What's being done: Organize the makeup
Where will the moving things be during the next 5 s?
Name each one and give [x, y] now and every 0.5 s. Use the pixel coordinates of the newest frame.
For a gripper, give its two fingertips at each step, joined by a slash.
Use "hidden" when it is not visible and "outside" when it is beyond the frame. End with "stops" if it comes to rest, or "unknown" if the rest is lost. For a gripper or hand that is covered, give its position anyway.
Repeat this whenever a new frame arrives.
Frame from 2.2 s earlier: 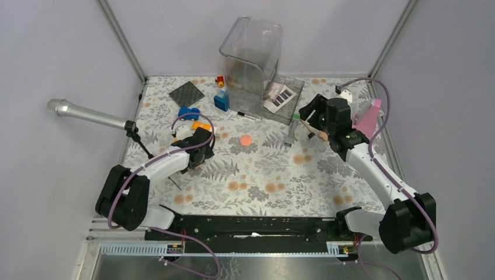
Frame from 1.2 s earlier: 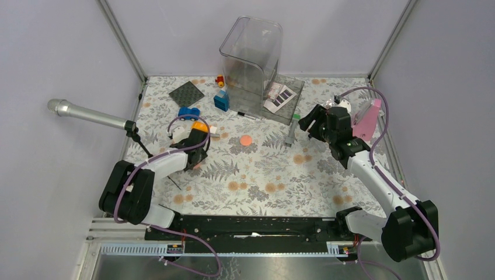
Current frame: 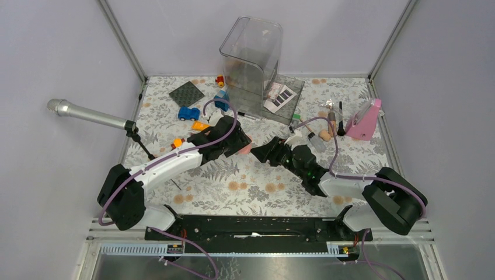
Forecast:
round peach puff: [245, 149] [247, 150] [247, 150] [249, 149] [283, 119] hidden hidden [287, 96] stops
robot's left gripper: [239, 147]/[249, 140] [240, 148]/[250, 141] [241, 149]/[251, 142] [235, 150]/[253, 139] [210, 147]/[229, 135] [200, 156]/[220, 145] [195, 159]/[215, 149] [193, 160]/[214, 149] [191, 160]/[212, 149] [198, 146]/[217, 134] [200, 142]/[215, 127]
robot's right gripper: [251, 149]/[259, 150] [245, 150]/[253, 152] [246, 148]/[248, 149] [249, 148]/[252, 148] [285, 120]/[288, 122] [288, 95]/[291, 97] [284, 86]/[286, 88] [282, 92]/[289, 96] [288, 81]/[299, 86] [300, 90]/[314, 97] [308, 110]/[322, 118]

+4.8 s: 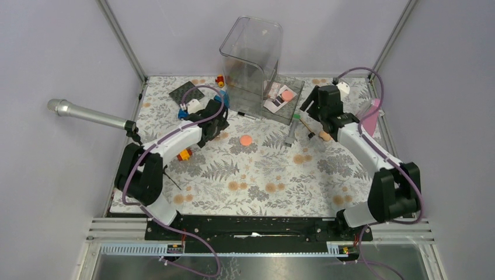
red lip pencil: hidden hidden hidden hidden hidden hidden [205, 139] [217, 144] [241, 149] [252, 148] [254, 146]
robot's left gripper: [203, 140]/[220, 126] [196, 141]/[210, 127] [197, 144]/[205, 134] [196, 145]/[203, 135] [197, 142]/[204, 132] [198, 140]/[206, 130] [200, 139]/[202, 137] [206, 146]/[207, 145] [240, 147]/[241, 146] [252, 145]/[253, 144] [254, 143]/[255, 143]
robot's right gripper: [304, 104]/[317, 112] [311, 116]/[326, 125] [312, 120]/[327, 129] [312, 121]/[327, 130] [312, 124]/[327, 133] [311, 126]/[327, 135] [311, 126]/[327, 135] [308, 126]/[323, 134] [264, 137]/[276, 138] [254, 146]/[263, 146] [251, 149]/[257, 149]

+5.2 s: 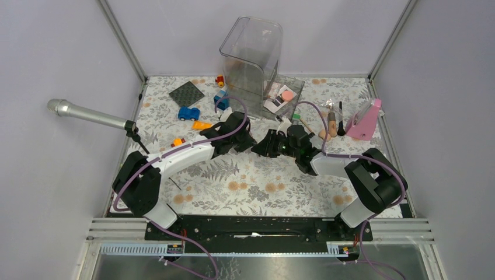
red lip pencil: [254, 145] [259, 145] hidden hidden [291, 109] [294, 107] stops
robot's left gripper: [254, 143]/[255, 143] [236, 143]/[253, 133] [207, 146]/[226, 136] [201, 152]/[221, 143] [200, 156]/[220, 147] [209, 148]/[227, 139] [215, 136]/[233, 127] [194, 135]/[214, 126] [181, 133]/[205, 127] [178, 133]/[203, 130] [179, 136]/[204, 134]
robot's right gripper: [252, 149]/[253, 149] [259, 147]/[261, 147] [283, 111]/[286, 112] [285, 101]/[287, 102] [283, 100]/[293, 103] [289, 105]/[300, 108] [275, 124]/[285, 124] [250, 136]/[260, 120] [241, 132]/[246, 117] [244, 130]/[250, 116] [245, 129]/[251, 115]

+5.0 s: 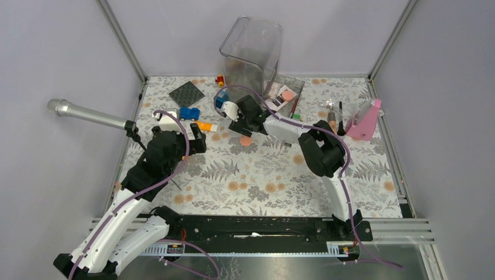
black and white makeup pen: hidden hidden hidden hidden hidden hidden hidden hidden [245, 121] [234, 134] [242, 131]
robot's left gripper: [179, 136]/[204, 134] [177, 136]/[201, 134] [173, 135]/[198, 133] [168, 135]/[193, 131] stops
robot's right gripper: [245, 129]/[251, 114] [245, 131]/[251, 116] [241, 132]/[249, 117] [240, 132]/[246, 123] [241, 131]/[247, 120] [245, 125]/[250, 111] [249, 124]/[255, 110] [247, 127]/[252, 116] [248, 123]/[249, 121] [238, 134]/[238, 134] [246, 136]/[246, 136]

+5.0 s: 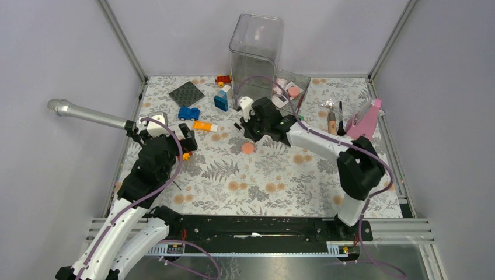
black and white makeup pen: [243, 131] hidden hidden hidden hidden [290, 100] stops
robot's left gripper: [167, 135]/[192, 130] [167, 135]/[192, 130] [167, 135]/[192, 130] [167, 135]/[192, 130] [169, 117]/[194, 111] [199, 87]/[224, 82] [196, 93]/[222, 92] [184, 120]/[209, 119] [182, 118]/[206, 117] stops
robot's right gripper: [246, 135]/[246, 135] [289, 128]/[289, 128] [290, 89]/[290, 89] [286, 94]/[292, 96] [288, 92]/[297, 95] [286, 71]/[300, 74] [269, 75]/[281, 61] [264, 64]/[270, 46] [260, 64]/[264, 53] [260, 58]/[260, 58] [262, 61]/[262, 61]

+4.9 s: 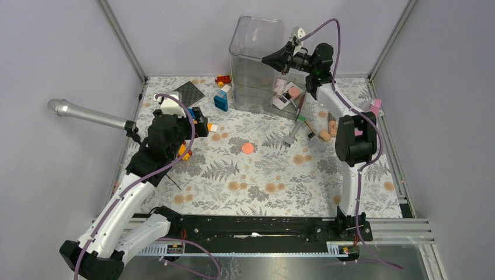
round peach puff: [295, 92] [298, 101] [298, 102] hidden hidden hidden hidden [298, 102] stops
red lip pencil: [300, 106] [307, 115] hidden hidden hidden hidden hidden hidden [308, 115] stops
black and white makeup pen: [291, 101] [296, 110] [295, 112] hidden hidden hidden hidden [295, 112] stops
tall clear organizer box: [255, 65] [255, 75] [243, 82] [234, 88] stops
clear drawer tray: [288, 96] [291, 107] stops
white eyeshadow palette: [288, 96] [290, 107] stops
gray tube with green cap: [295, 131] [302, 138] stops
robot's right gripper: [261, 60]/[261, 60] [255, 73]/[255, 73] [244, 82]/[244, 82] [237, 90]/[237, 90] [237, 93]/[237, 93] [237, 93]/[237, 93] [235, 97]/[238, 89] [250, 69]/[260, 60] [305, 74]/[319, 78] [305, 99]/[316, 103] [308, 112]/[315, 114]

